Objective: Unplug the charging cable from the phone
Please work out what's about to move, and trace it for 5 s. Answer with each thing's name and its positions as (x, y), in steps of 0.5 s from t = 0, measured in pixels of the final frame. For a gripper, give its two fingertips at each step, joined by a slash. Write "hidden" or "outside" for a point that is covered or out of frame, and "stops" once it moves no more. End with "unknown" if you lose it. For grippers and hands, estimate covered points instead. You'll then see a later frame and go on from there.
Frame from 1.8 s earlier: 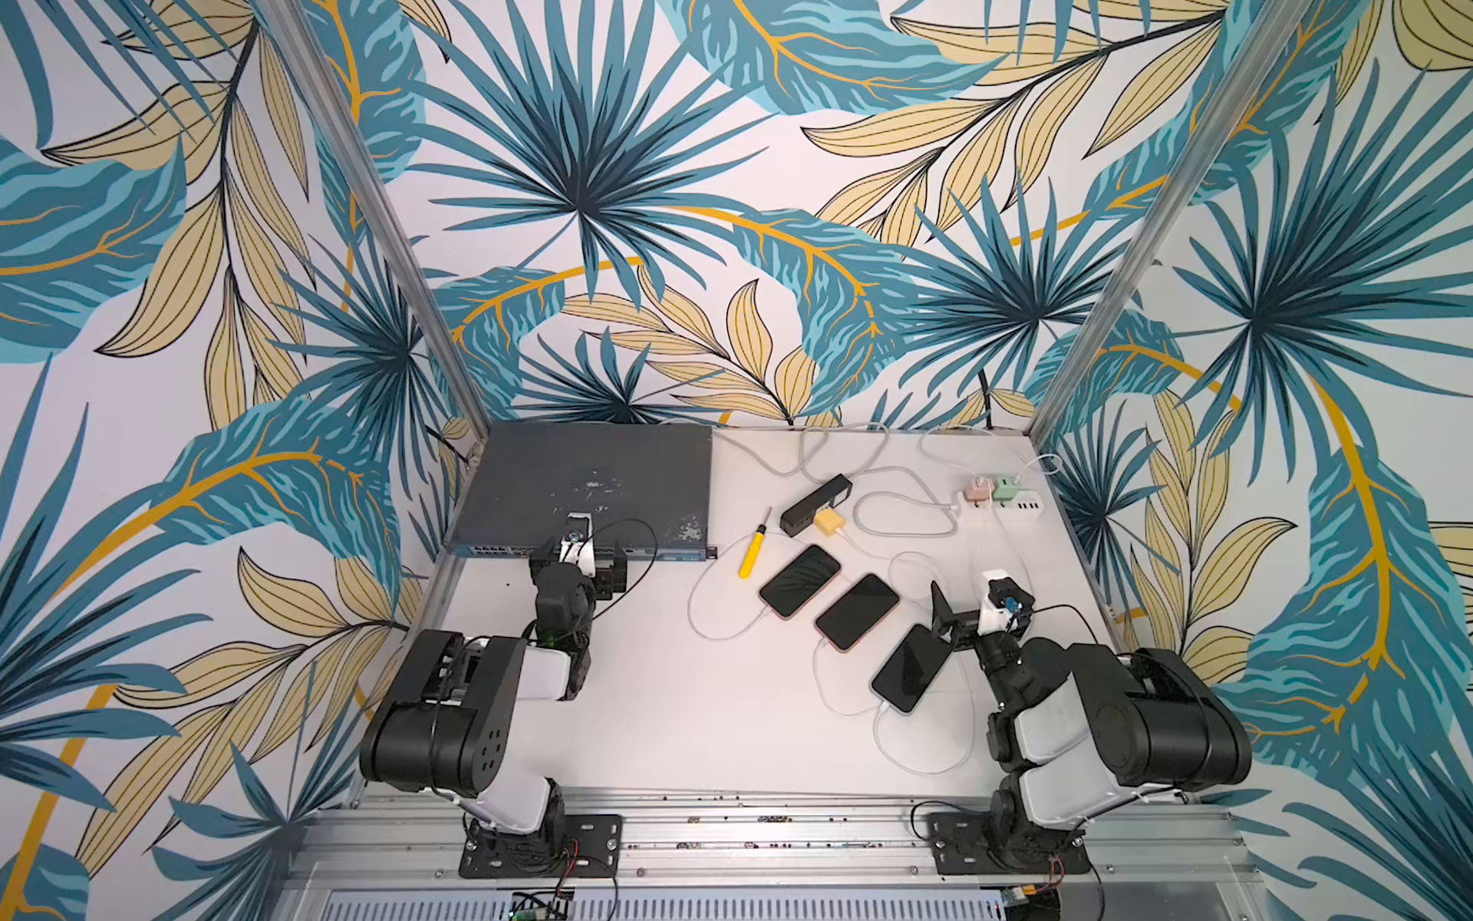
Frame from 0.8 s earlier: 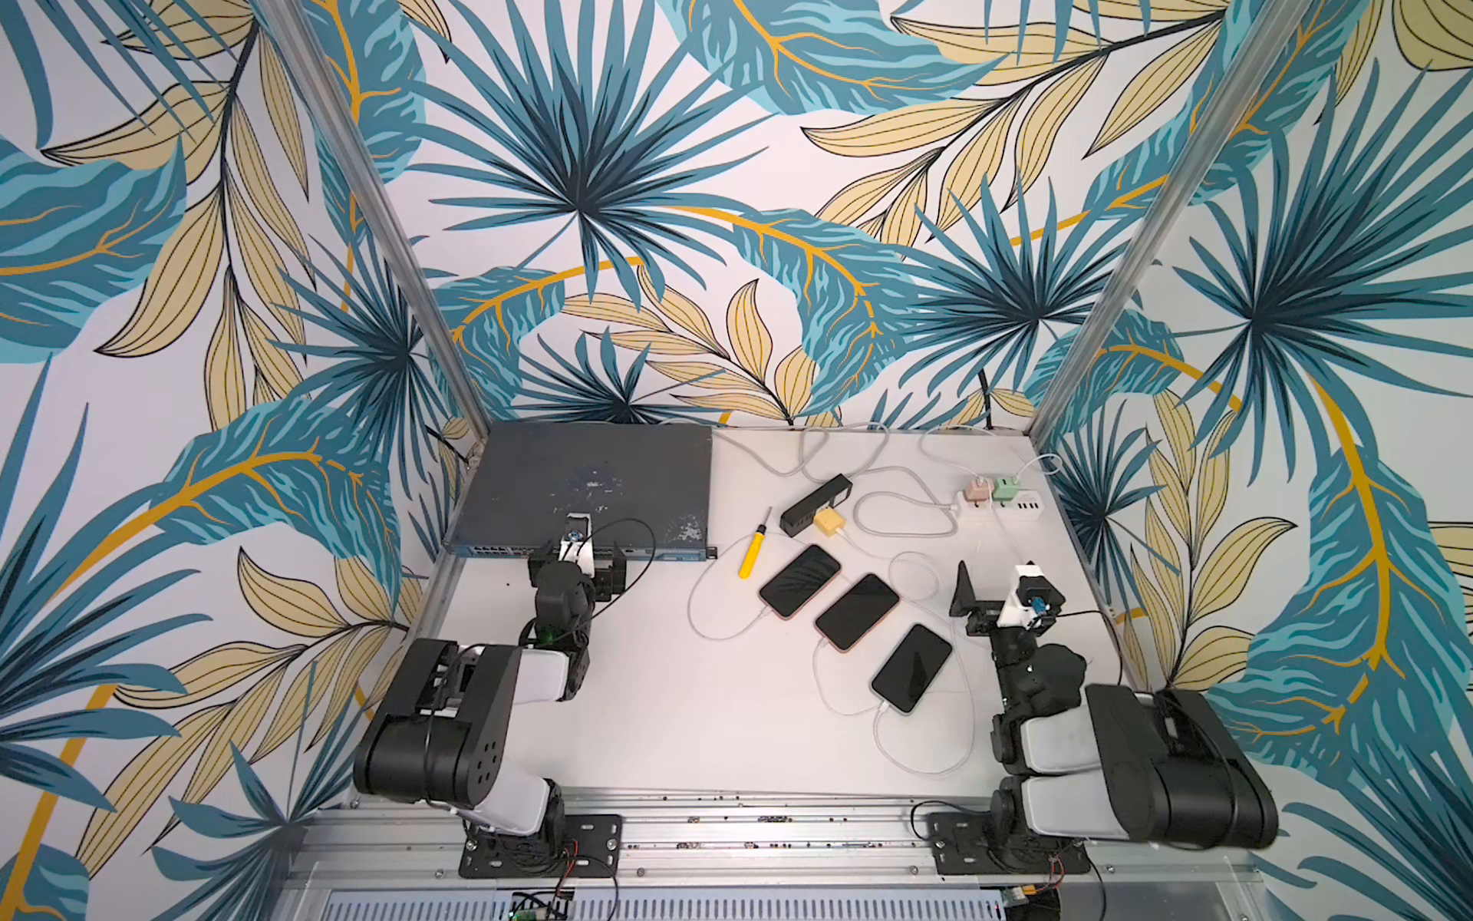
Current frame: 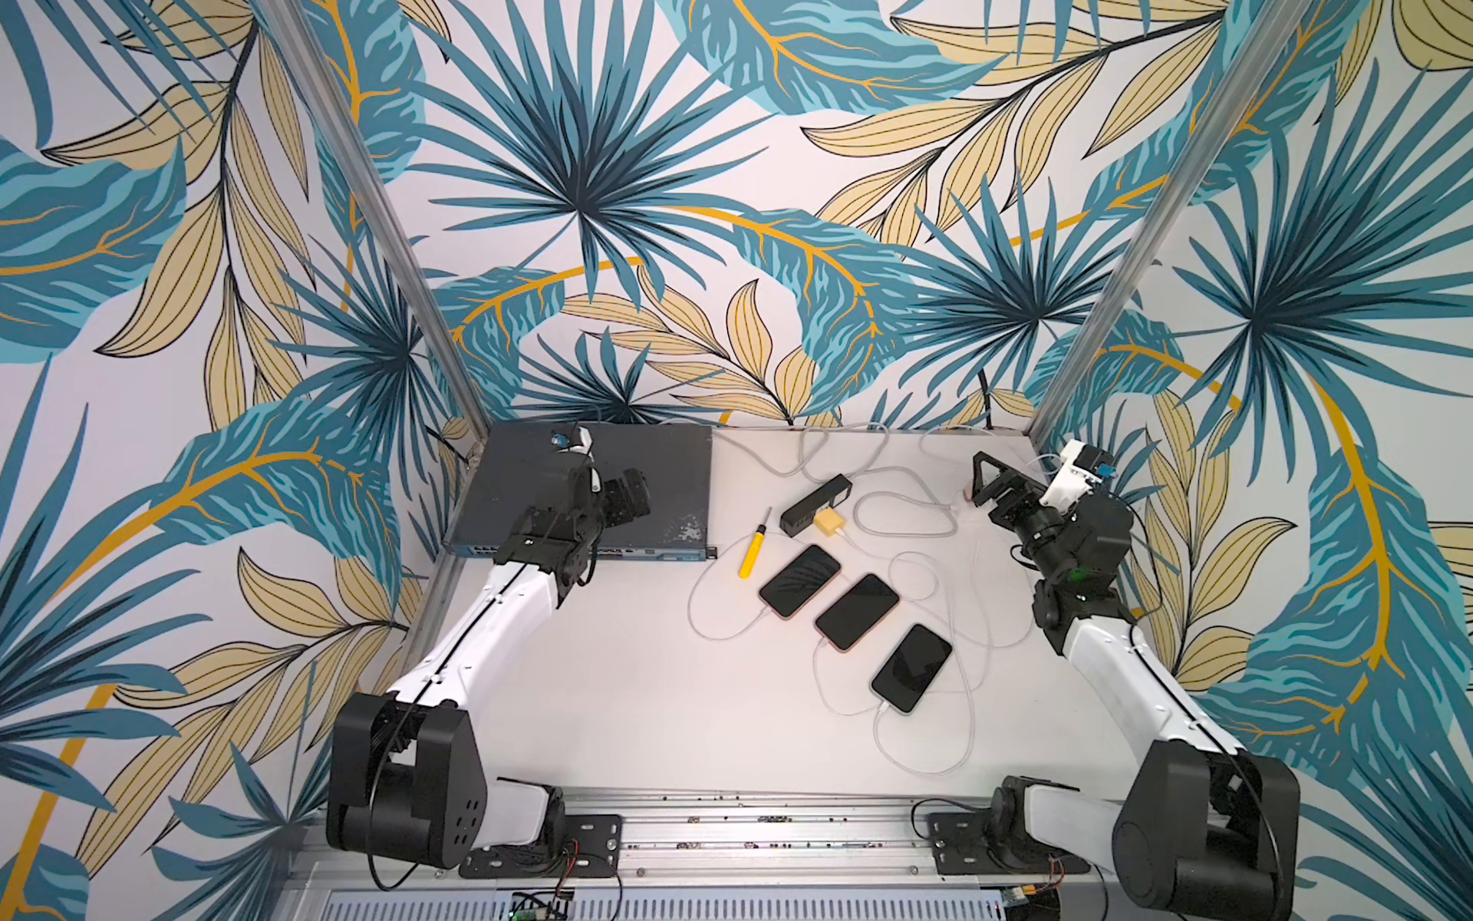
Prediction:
robot's left gripper: (588, 492)/(643, 477) (686, 522)/(741, 528) (729, 538)/(782, 553) (734, 568)/(785, 589) (734, 567)/(786, 589) (734, 568)/(787, 589) (733, 569)/(785, 591) (733, 570)/(785, 591) (734, 577)/(785, 598) (751, 579)/(800, 601) (770, 592)/(814, 617)
robot's right gripper: (979, 455)/(1017, 476) (915, 504)/(962, 531) (904, 545)/(956, 574) (901, 630)/(951, 670) (896, 652)/(947, 692) (904, 635)/(956, 673) (902, 636)/(954, 671) (903, 639)/(953, 671) (907, 641)/(948, 668) (904, 618)/(943, 647) (904, 616)/(943, 645)

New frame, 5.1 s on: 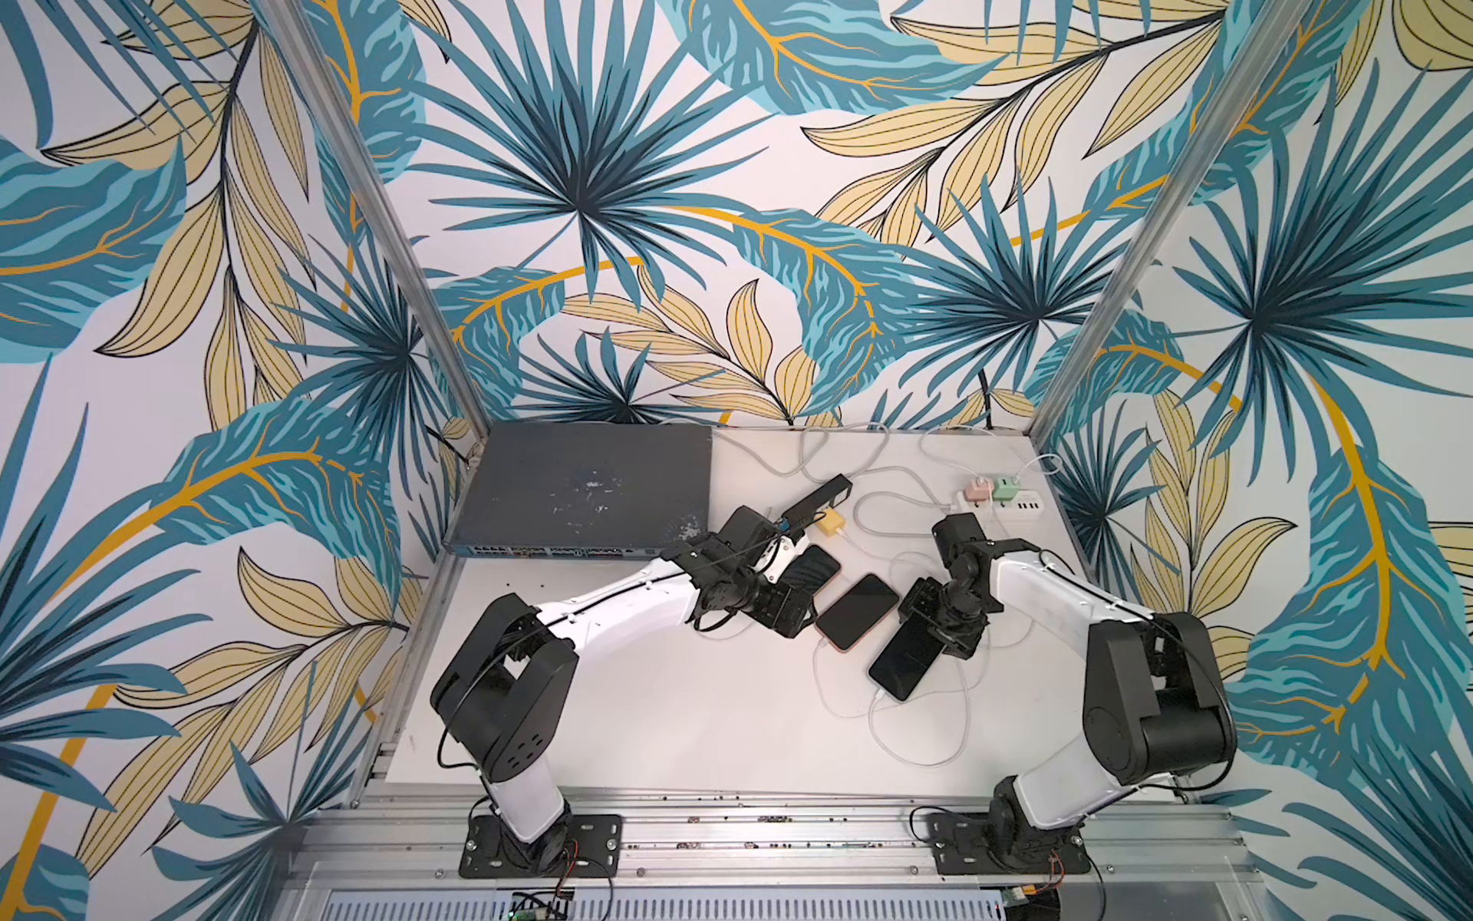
black phone with pale green case: (909, 654) (909, 670) (908, 672) (907, 672) (904, 666) (905, 642) (909, 620) (909, 615) stops
robot's left gripper: (771, 594)/(815, 619) (772, 595)/(815, 620) (771, 594)/(814, 618) (768, 595)/(812, 619) (767, 594)/(811, 618) (773, 598)/(813, 621) (798, 627)/(828, 647) (838, 642)/(862, 662) (855, 657)/(877, 674) (862, 664)/(873, 672) (866, 671)/(868, 671)
robot's right gripper: (903, 621)/(943, 650) (897, 632)/(946, 667) (893, 641)/(942, 674) (894, 645)/(942, 676) (894, 647)/(934, 674) (894, 619)/(933, 648) (899, 594)/(937, 623) (901, 590)/(938, 621) stops

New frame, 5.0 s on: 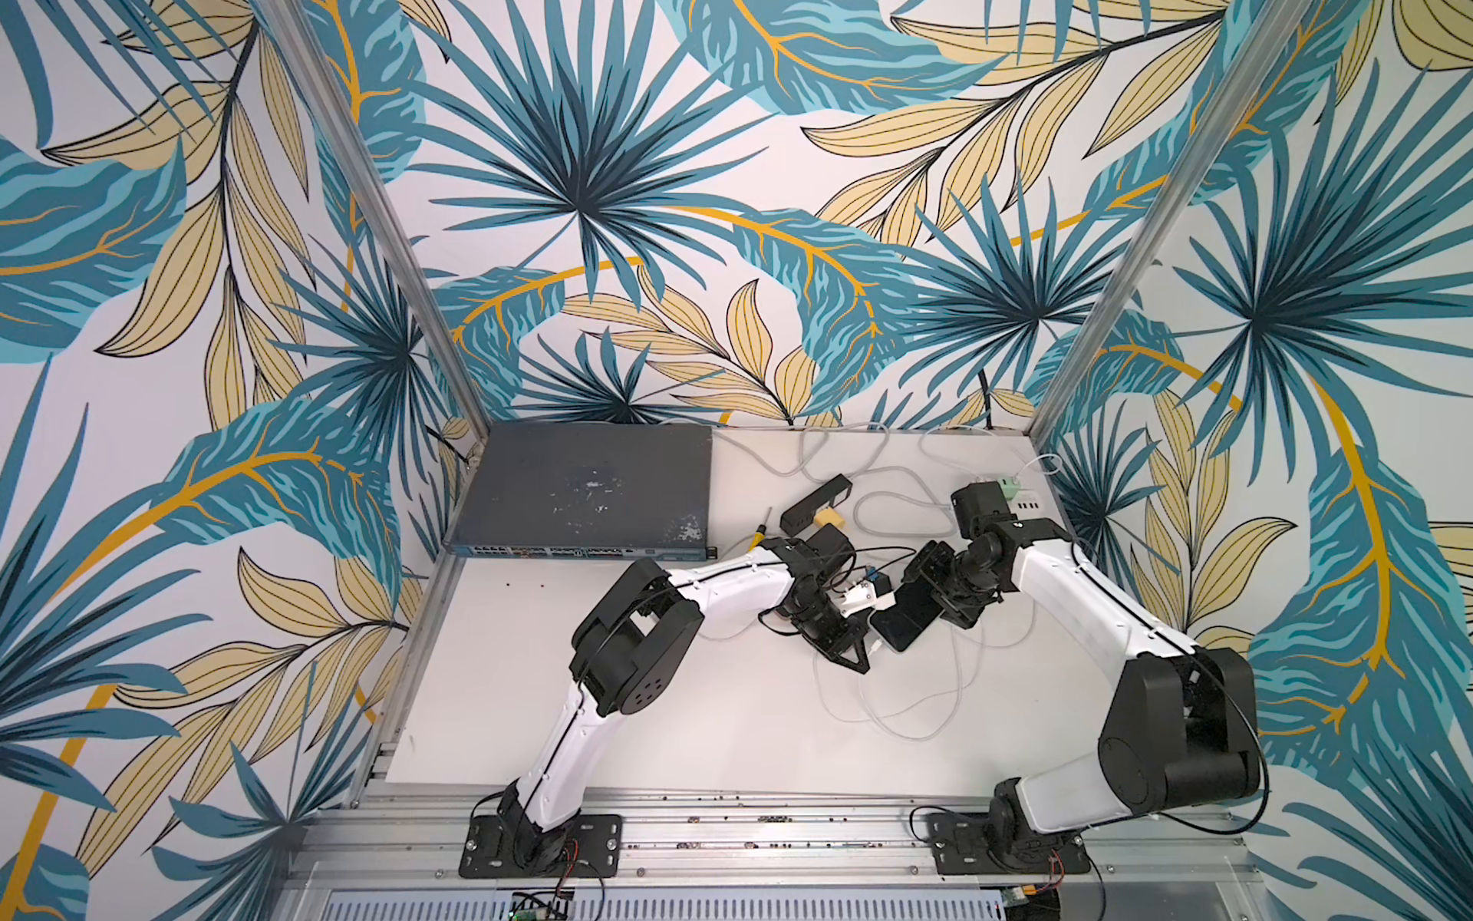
black phone with pale green case: (911, 606) (918, 603) (924, 596) (927, 586) (879, 585) (795, 619) (755, 669) (758, 684) stops
robot's left gripper: (866, 671)/(868, 671) (860, 676)/(863, 677) (835, 668)/(860, 682) (804, 632)/(833, 649) (705, 579)/(745, 582) (646, 573)/(690, 569) (637, 586)/(683, 582) (637, 590)/(682, 586) (636, 590)/(682, 586) (636, 590)/(681, 586) (684, 578)/(728, 584)
robot's right gripper: (906, 580)/(940, 613) (913, 575)/(947, 610) (921, 568)/(954, 602) (922, 555)/(959, 585) (864, 554)/(903, 576) (754, 583)/(793, 595) (730, 666)/(774, 672) (735, 660)/(778, 667) (742, 662)/(786, 666) (743, 645)/(798, 651) (820, 603)/(871, 630)

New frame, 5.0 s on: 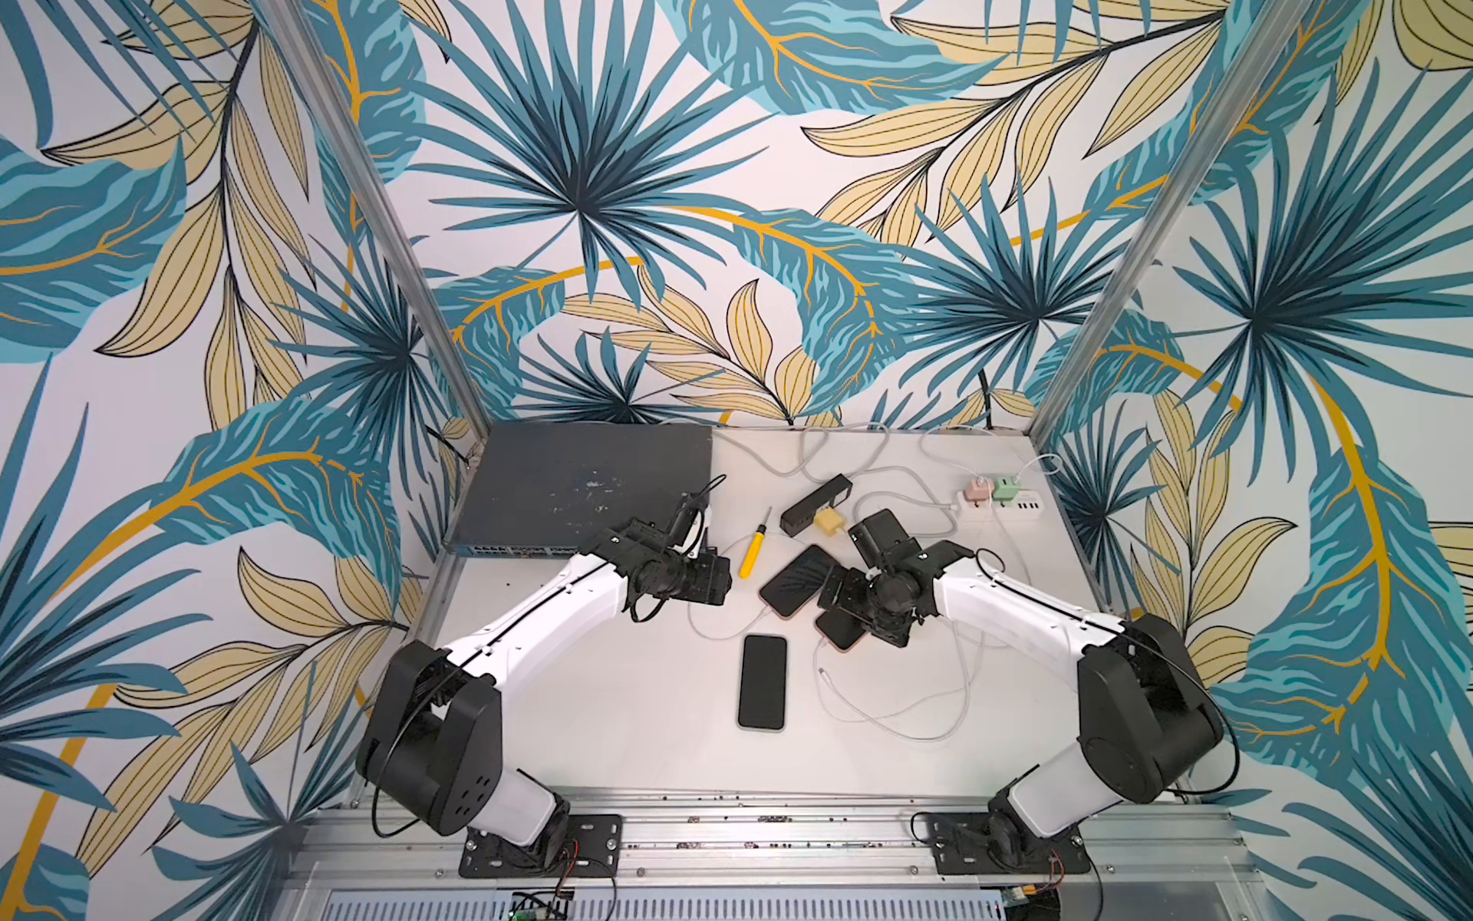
robot's left gripper: (684, 578)/(728, 584) (695, 574)/(738, 580) (716, 568)/(759, 575) (706, 582)/(749, 590) (710, 585)/(752, 595) (711, 584)/(753, 595) (710, 584)/(752, 595) (709, 586)/(751, 596) (711, 587)/(753, 598) (757, 599)/(791, 612) (777, 618)/(809, 633)
robot's right gripper: (820, 603)/(871, 630) (871, 552)/(899, 594) (865, 560)/(899, 600) (854, 580)/(896, 620) (848, 576)/(893, 610) (849, 584)/(896, 615) (846, 591)/(893, 617) (849, 595)/(889, 617) (846, 589)/(885, 611) (865, 565)/(903, 590) (865, 586)/(903, 610)

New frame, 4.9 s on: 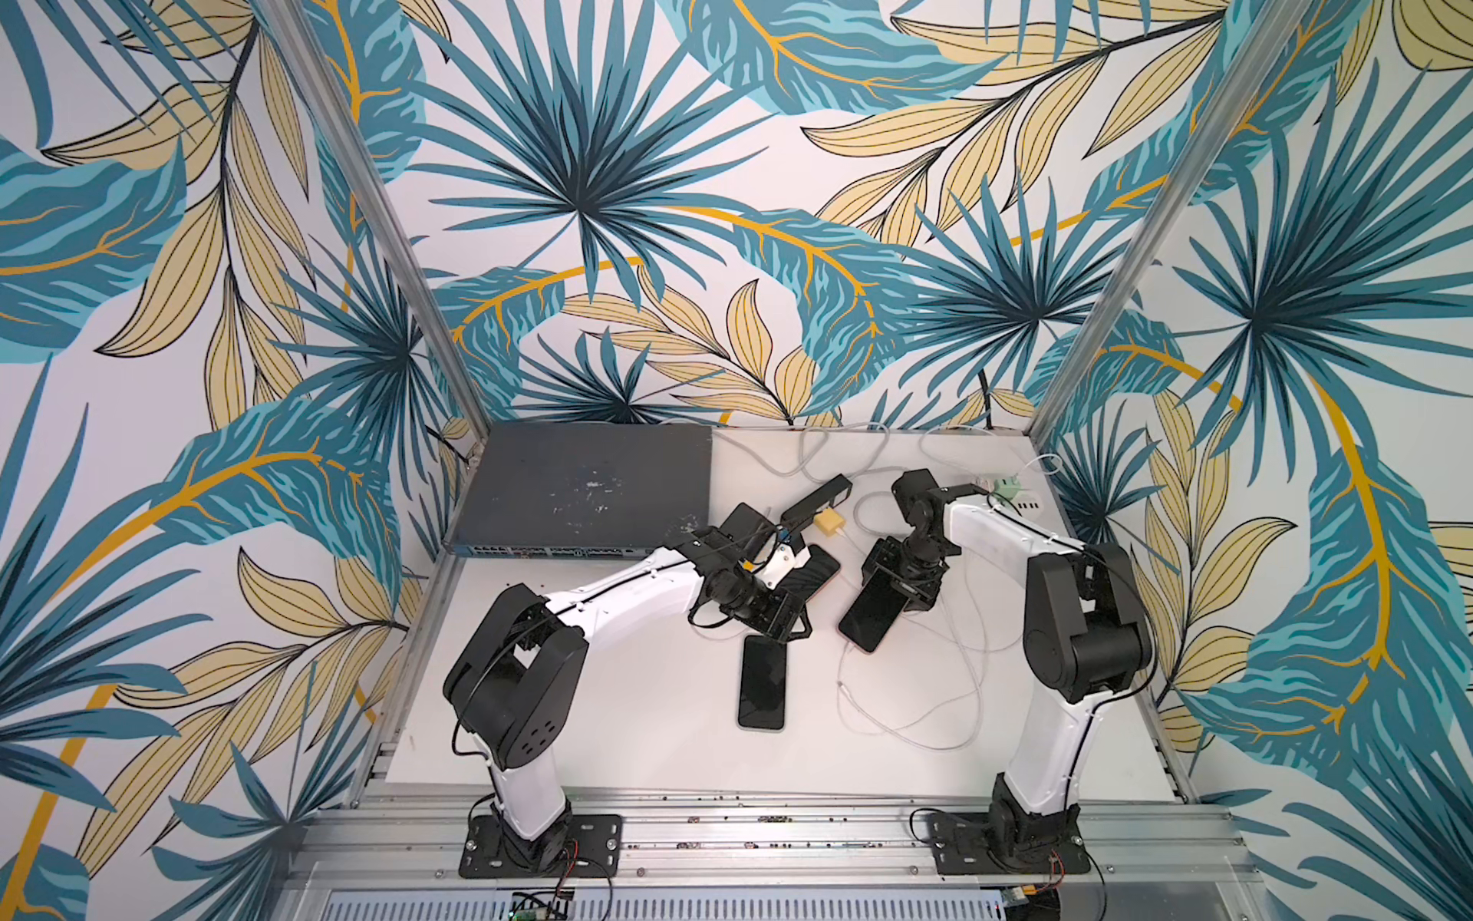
black phone with pink case: (875, 608) (870, 615) (868, 616) (868, 616) (872, 600) (873, 584) (872, 579) (872, 578) (874, 578) (886, 572) (888, 568)
robot's left gripper: (777, 618)/(809, 633) (777, 618)/(809, 633) (774, 619)/(806, 634) (772, 618)/(804, 633) (774, 619)/(806, 635) (797, 626)/(827, 639) (821, 625)/(848, 636) (822, 637)/(844, 645) (835, 636)/(839, 637) (837, 642)/(838, 643) (821, 650)/(845, 660)
robot's right gripper: (865, 583)/(904, 608) (852, 590)/(900, 616) (843, 602)/(894, 626) (848, 607)/(889, 627) (857, 591)/(896, 614) (856, 570)/(894, 594) (857, 559)/(893, 585) (856, 561)/(893, 588) (856, 559)/(892, 587) (868, 555)/(903, 584) (877, 547)/(911, 577)

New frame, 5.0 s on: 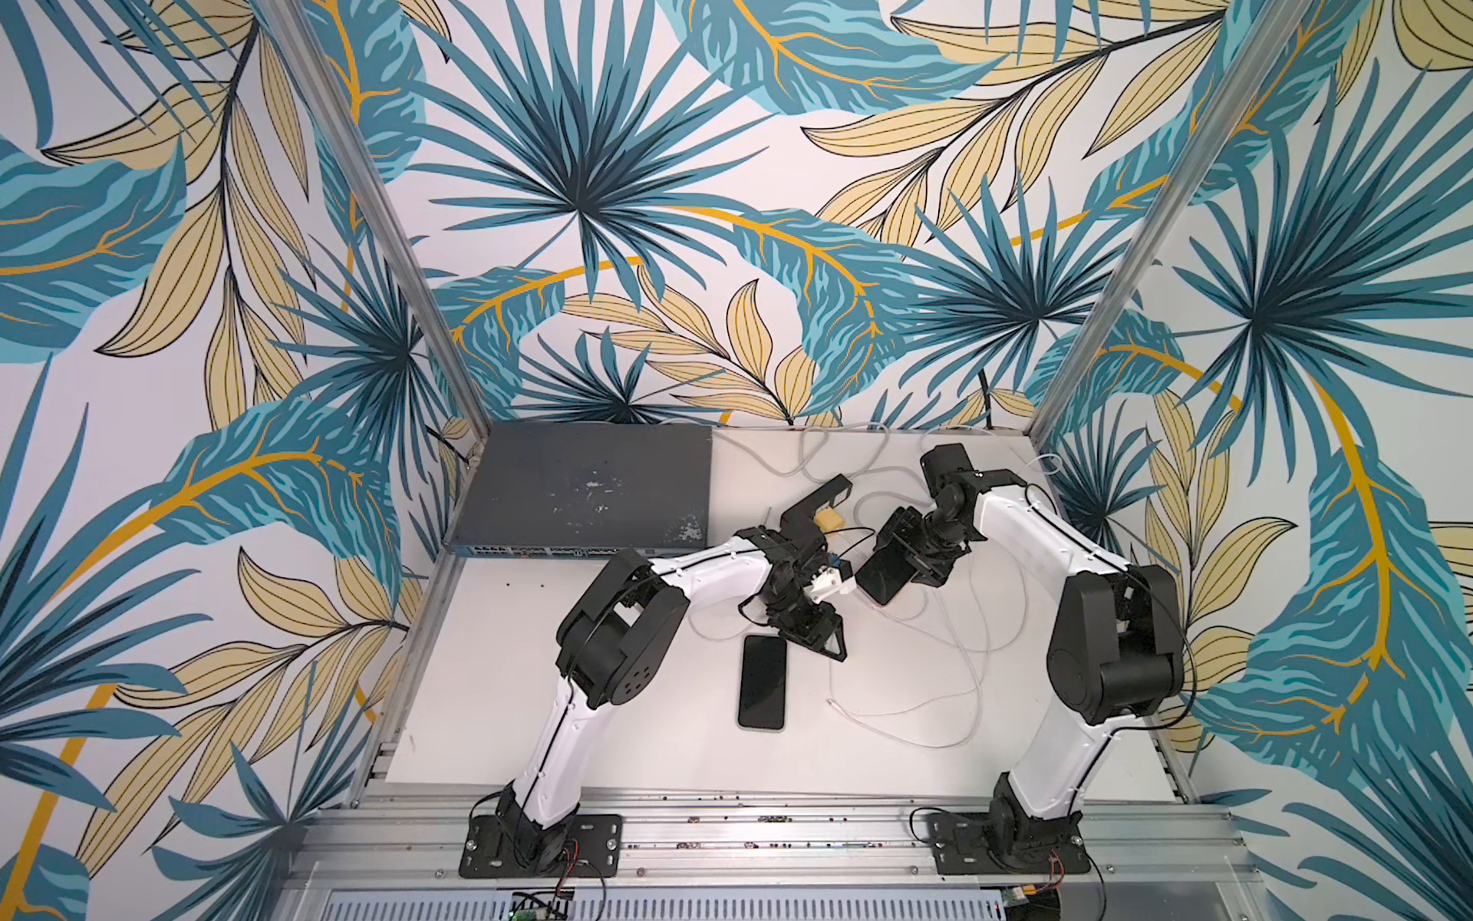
black phone with pink case: (891, 569) (856, 562) (792, 576) (723, 624) (697, 668) (697, 688) stops
robot's left gripper: (824, 650)/(845, 659) (765, 598)/(794, 607) (647, 604)/(688, 599) (618, 615)/(661, 608) (615, 614)/(658, 609) (615, 614)/(659, 610) (615, 615)/(659, 610) (614, 616)/(658, 612) (614, 615)/(657, 611) (633, 594)/(679, 594) (724, 563)/(770, 573)
robot's right gripper: (877, 548)/(911, 578) (862, 541)/(898, 567) (772, 561)/(812, 576) (699, 616)/(741, 623) (670, 662)/(715, 667) (673, 683)/(719, 689) (675, 684)/(721, 690) (673, 685)/(722, 690) (689, 651)/(740, 658) (775, 582)/(822, 598) (823, 562)/(869, 587)

